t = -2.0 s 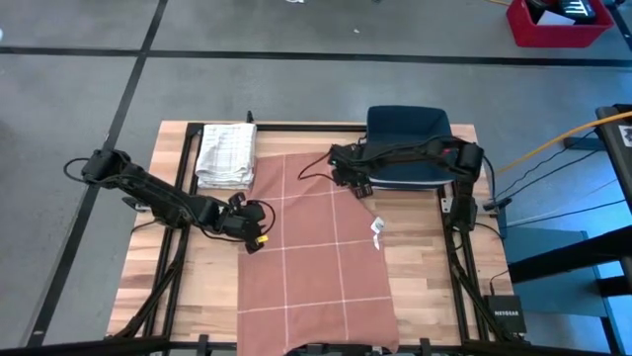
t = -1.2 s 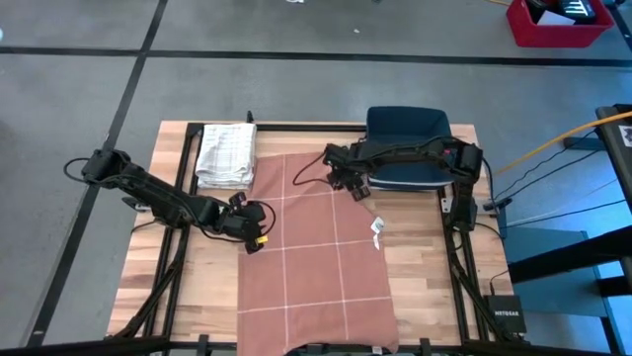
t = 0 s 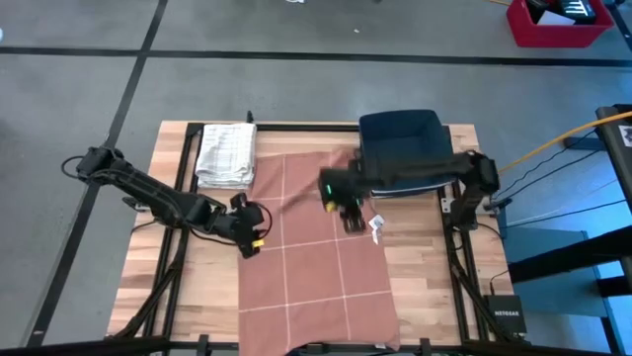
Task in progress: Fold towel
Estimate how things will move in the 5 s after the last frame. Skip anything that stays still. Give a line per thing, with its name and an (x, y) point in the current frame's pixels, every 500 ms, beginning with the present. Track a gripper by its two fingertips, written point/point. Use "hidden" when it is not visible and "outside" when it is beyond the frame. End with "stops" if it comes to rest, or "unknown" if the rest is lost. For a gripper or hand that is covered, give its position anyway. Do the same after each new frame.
pink checked towel: (314, 255) (314, 255) (314, 255) (314, 255) (314, 254) (313, 249) (312, 244) (311, 241) (311, 242) (310, 248) (304, 261)
robot's left gripper: (265, 220)/(267, 229) (279, 233)/(281, 243) (264, 285)/(259, 303) (257, 332)/(252, 350) (253, 293)/(251, 306) (248, 273)/(249, 286) (243, 315)/(241, 330) (237, 314)/(236, 328) (237, 319)/(237, 321) (232, 326)/(232, 326) (217, 349)/(217, 349)
robot's right gripper: (342, 219)/(340, 209) (363, 298)/(361, 286) (362, 342)/(361, 329) (360, 340)/(360, 326) (360, 332)/(359, 319) (361, 309)/(361, 297) (367, 341)/(366, 328) (369, 335)/(369, 323) (370, 324)/(370, 319) (364, 321)/(364, 321) (363, 350)/(363, 350)

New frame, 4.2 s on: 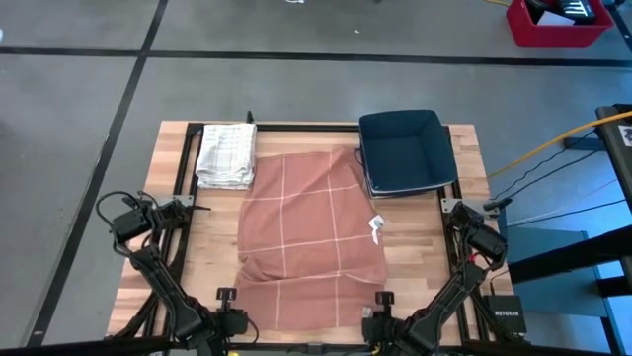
pink checked towel: (311, 242) (309, 252) (301, 267) (301, 274) (299, 270) (298, 249) (300, 236) (301, 230) stops
dark blue fabric bin: (407, 152) (407, 152) (406, 155) (403, 161) (401, 164) (401, 164) (401, 164) (401, 162) (402, 159) stops
robot's left gripper: (239, 320)/(239, 320) (228, 329)/(228, 329) outside outside (223, 341)/(223, 342) (236, 255)/(236, 255) (230, 207)/(230, 207) (234, 189)/(234, 189) (236, 181)/(238, 183) (256, 204)/(261, 214) (252, 235)/(255, 245)
robot's right gripper: (367, 318)/(367, 317) (360, 329)/(360, 328) outside outside (362, 347)/(362, 347) (353, 251)/(353, 251) (358, 195)/(358, 195) (356, 176)/(356, 176) (355, 171)/(357, 167) (355, 195)/(356, 181) (371, 191)/(370, 180)

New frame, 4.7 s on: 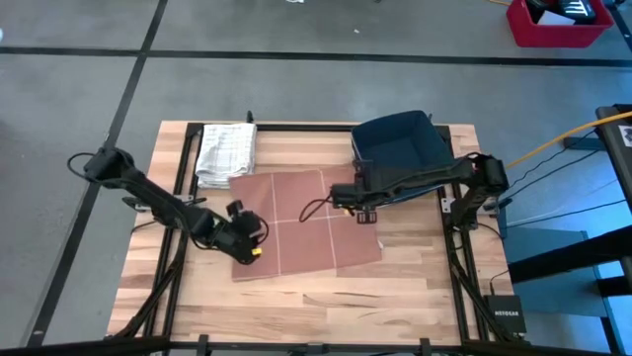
pink checked towel: (304, 223) (302, 228) (300, 233) (299, 235) (298, 235) stops
robot's left gripper: (261, 222)/(265, 232) (247, 239)/(250, 250) (245, 248)/(247, 258) (246, 248)/(248, 259) (244, 238)/(248, 248) (236, 242)/(238, 253) (243, 239)/(245, 250) (241, 236)/(244, 251) (229, 243)/(232, 257) (229, 242)/(232, 255) (228, 243)/(230, 251)
robot's right gripper: (362, 196)/(362, 183) (366, 181)/(366, 170) (357, 169)/(359, 158) (342, 229)/(341, 216) (343, 226)/(343, 208) (349, 221)/(347, 205) (329, 219)/(327, 202) (336, 222)/(332, 203) (341, 227)/(338, 210) (341, 230)/(337, 215) (346, 228)/(344, 220)

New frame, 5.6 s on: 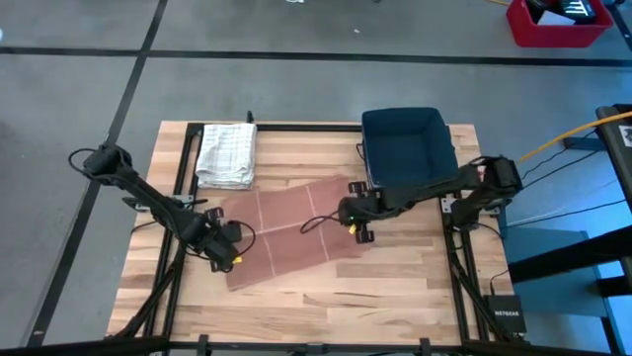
pink checked towel: (293, 231) (296, 244) (299, 256) (301, 269) (299, 265) (296, 261) stops
robot's left gripper: (228, 241)/(228, 241) (226, 227)/(226, 227) (226, 223)/(226, 223) (235, 264)/(235, 264) (240, 268)/(240, 268) (236, 233)/(236, 234) (242, 243)/(244, 254) (234, 276)/(233, 286) (233, 273)/(233, 282) (231, 269)/(231, 276) (227, 268)/(227, 268)
robot's right gripper: (350, 215)/(350, 214) (360, 209)/(360, 208) (368, 217)/(368, 217) (373, 262)/(373, 262) (367, 270)/(367, 269) (362, 243)/(363, 241) (361, 252)/(364, 239) (343, 301)/(343, 285) (345, 315)/(344, 299) (344, 308)/(343, 292) (345, 309)/(344, 294)

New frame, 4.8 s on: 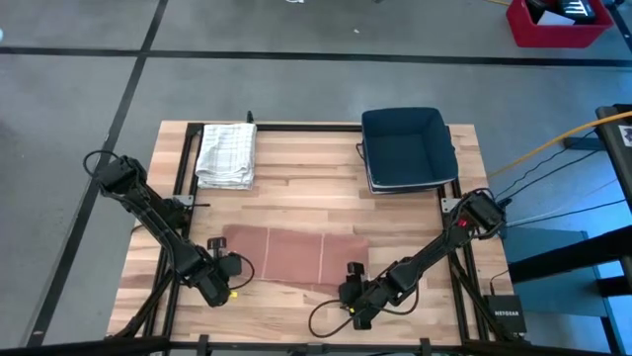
pink checked towel: (294, 258) (291, 259) (293, 263) (298, 267) (306, 271) (308, 268) (308, 267) (307, 267) (304, 266) stops
robot's left gripper: (230, 272)/(230, 272) (222, 262)/(222, 262) (222, 273)/(222, 273) (216, 276)/(216, 286) (255, 255)/(257, 264) (241, 240)/(245, 246) (260, 249)/(262, 258) (258, 260)/(259, 268) (262, 236)/(265, 243) (258, 233)/(262, 240) (255, 233)/(258, 239)
robot's right gripper: (341, 308)/(340, 293) (352, 309)/(351, 297) (352, 308)/(351, 296) (368, 316)/(368, 305) (345, 278)/(347, 266) (363, 280)/(364, 269) (347, 279)/(347, 267) (350, 279)/(350, 268) (327, 265)/(327, 253) (336, 255)/(337, 244) (338, 260)/(339, 249)

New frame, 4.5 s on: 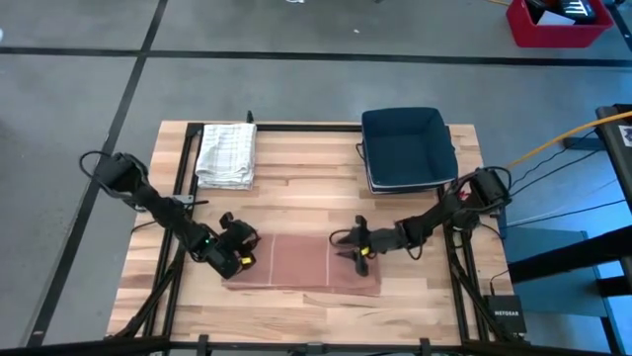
robot's left gripper: (258, 233)/(262, 240) (255, 233)/(258, 239) (276, 229)/(278, 237) (263, 222)/(266, 228) (283, 239)/(284, 247) (272, 224)/(275, 231) (277, 228)/(279, 236) (266, 225)/(269, 233) (272, 227)/(274, 235) (278, 231)/(280, 239) (279, 232)/(280, 240)
robot's right gripper: (336, 255)/(337, 244) (338, 260)/(339, 249) (316, 256)/(318, 245) (314, 263)/(315, 252) (314, 262)/(315, 252) (313, 263)/(314, 252) (311, 261)/(312, 250) (331, 260)/(333, 249) (333, 264)/(335, 254) (362, 293)/(367, 284) (369, 285)/(378, 282)

